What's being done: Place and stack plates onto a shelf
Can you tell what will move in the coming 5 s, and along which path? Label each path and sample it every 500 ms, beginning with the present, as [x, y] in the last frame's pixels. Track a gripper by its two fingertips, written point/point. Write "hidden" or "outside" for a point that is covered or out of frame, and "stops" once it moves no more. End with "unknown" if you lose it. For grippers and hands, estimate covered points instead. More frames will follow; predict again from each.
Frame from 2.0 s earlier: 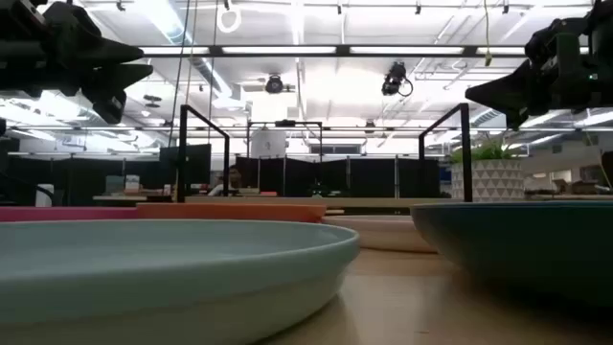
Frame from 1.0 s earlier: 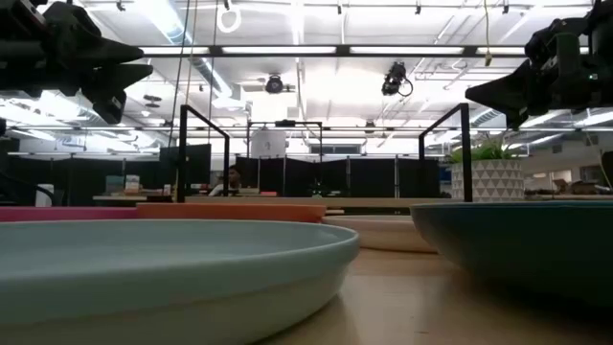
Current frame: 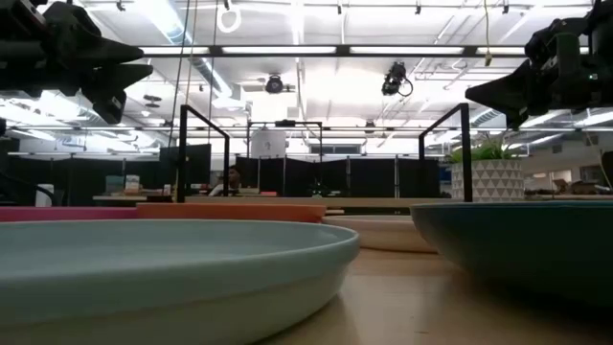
orange plate: [231, 219] [231, 219] [231, 219] [231, 219] [231, 219] [231, 219] [231, 219] [230, 219] [229, 219] [235, 184] [246, 126]
robot's left gripper: [151, 70]/[142, 57] [151, 67]/[142, 53] outside [136, 35]/[111, 15] [146, 38]/[121, 18] [153, 32]/[130, 11] [161, 32]/[144, 12] [163, 37]/[147, 16] stops
robot's right gripper: [466, 93]/[465, 94] [467, 72]/[467, 73] [485, 30]/[485, 31] [466, 91]/[466, 91] [445, 56]/[444, 56] [375, 70]/[372, 71] [300, 147]/[289, 138] [280, 195]/[268, 185] [286, 234]/[277, 226] [280, 216]/[278, 215] [284, 113]/[283, 113]

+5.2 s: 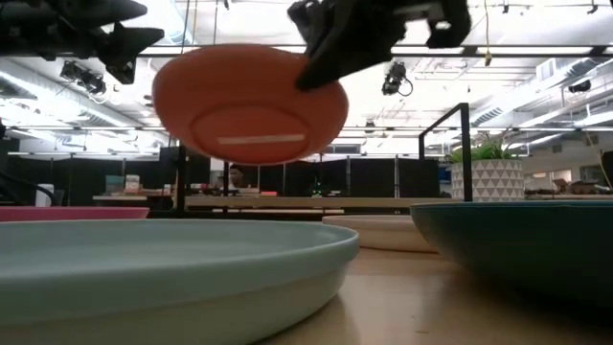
orange plate: [250, 103] [259, 143] [265, 170] [265, 181] stops
pink plate: [48, 225] [48, 225] [48, 225] [48, 225] [48, 225] [48, 225] [48, 225] [48, 223] [51, 222] [63, 198] [108, 131]
robot's left gripper: [163, 30]/[148, 8] [164, 18]/outside [171, 32]/[159, 14] [171, 33]/[159, 15] outside [144, 14]/outside [156, 90]/[132, 69] [83, 210]/[79, 204] [66, 233]/[64, 234] [46, 196]/[45, 196] [71, 75]/[69, 73]
robot's right gripper: [300, 88]/[297, 87] [291, 141]/[290, 140] [275, 170]/[275, 169] [281, 176]/[279, 172] [294, 133]/[290, 128] [346, 150]/[340, 148] [380, 164]/[372, 161] [347, 168]/[342, 161] [327, 160]/[322, 155] stops

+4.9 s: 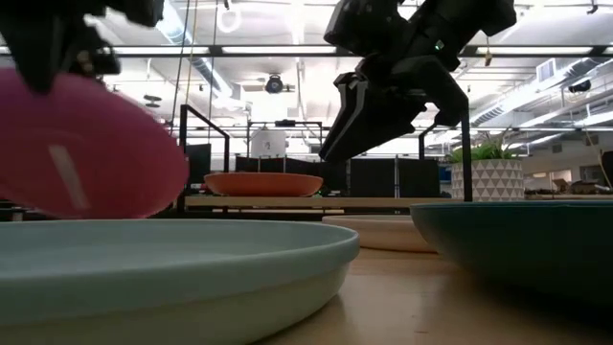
pink plate: [79, 146] [228, 75] [269, 115] [261, 159] [258, 177] stops
light blue plate: [134, 278] [134, 278] [134, 278] [134, 278] [134, 278] [134, 278] [134, 278] [134, 278] [134, 278] [139, 254] [151, 193]
robot's left gripper: [50, 92]/[48, 91] [196, 42]/[195, 41] [253, 107]/[252, 107] [247, 160]/[246, 161] [252, 138]/[248, 140] [245, 119]/[235, 113] [165, 134]/[146, 123] [57, 141]/[33, 118] [161, 210]/[155, 209] [165, 238]/[154, 234] [170, 241]/[167, 240]
robot's right gripper: [328, 160]/[323, 156] [344, 165]/[340, 160] [355, 155]/[351, 150] [362, 152]/[359, 148] [362, 152]/[358, 148] [382, 178]/[375, 172] [409, 194]/[399, 188] [356, 177]/[349, 170] [362, 182]/[355, 177] [377, 184]/[369, 180] [374, 182]/[367, 177]

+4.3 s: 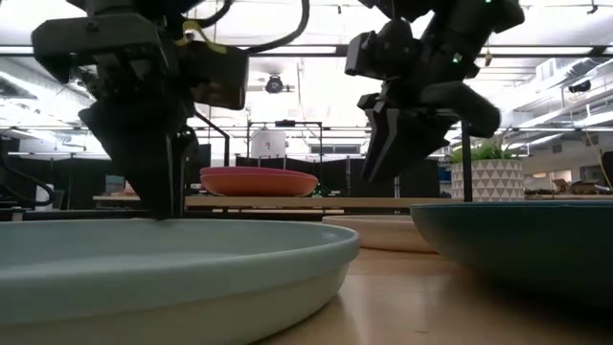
light blue plate: [134, 278] [146, 217] [159, 157] [179, 104] [229, 80] [279, 57] [306, 43] [331, 68] [351, 125] [381, 153] [383, 164]
robot's left gripper: [173, 223]/[164, 219] [172, 242]/[163, 239] [183, 234]/[182, 234] [228, 139]/[228, 137] [258, 130]/[258, 129] [281, 111]/[281, 110] [296, 98]/[297, 86] [284, 47]/[285, 34] outside outside outside
robot's right gripper: [373, 185]/[365, 180] [374, 182]/[367, 177] [373, 180]/[366, 174] [373, 134]/[360, 123] [382, 83]/[361, 51] [355, 73]/[338, 44] [351, 62]/[346, 53] [372, 93]/[367, 85] [368, 133]/[367, 128] [392, 158]/[392, 153] [398, 173]/[397, 167]

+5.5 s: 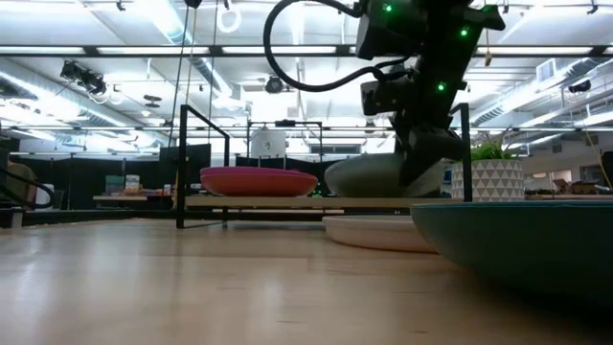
light blue plate: [384, 175] [382, 181] [381, 187] stops
cream plate: [400, 233] [400, 233] [400, 233] [400, 233] [400, 233] [400, 234] [359, 196] [377, 111] [385, 136] [384, 167] [379, 185]
robot's left gripper: outside outside [227, 47]/[210, 30] [276, 143]/[255, 137] [336, 175]/[321, 176] [351, 240]/[335, 246] [314, 186]/[312, 185] [347, 56]/[346, 56] [372, 129]/[372, 129] [373, 162]/[371, 164] [371, 146]/[368, 150]
robot's right gripper: [403, 184]/[398, 170] [401, 183]/[396, 168] [413, 169]/[400, 158] [423, 42]/[406, 55] [426, 2]/[410, 20] outside/[412, 19] [431, 4]/[415, 23] outside outside outside outside

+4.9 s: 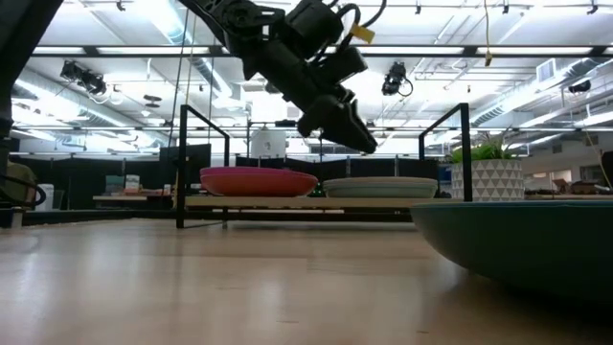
dark teal plate: [570, 251] [570, 251] [570, 251] [570, 251] [556, 235] [489, 156] [414, 145] [337, 152] [261, 158] [258, 165] [260, 171]
robot's left gripper: [375, 145]/[373, 150] [342, 109]/[328, 104] [381, 175]/[349, 183] [421, 177]/[366, 207] [435, 219]/[393, 244] [335, 193]/[332, 194] [275, 104]/[274, 104] [287, 138]/[286, 138] [268, 150]/[268, 150] [277, 146]/[278, 146] [295, 125]/[289, 115]
robot's right gripper: outside [491, 1]/[466, 21] [498, 107]/[476, 116] [500, 115]/[478, 121] [499, 111]/[479, 119] [475, 85]/[462, 93] [459, 53]/[449, 59] [458, 54]/[448, 58] [454, 53]/[446, 57] [453, 55]/[445, 58] [461, 58]/[449, 62]

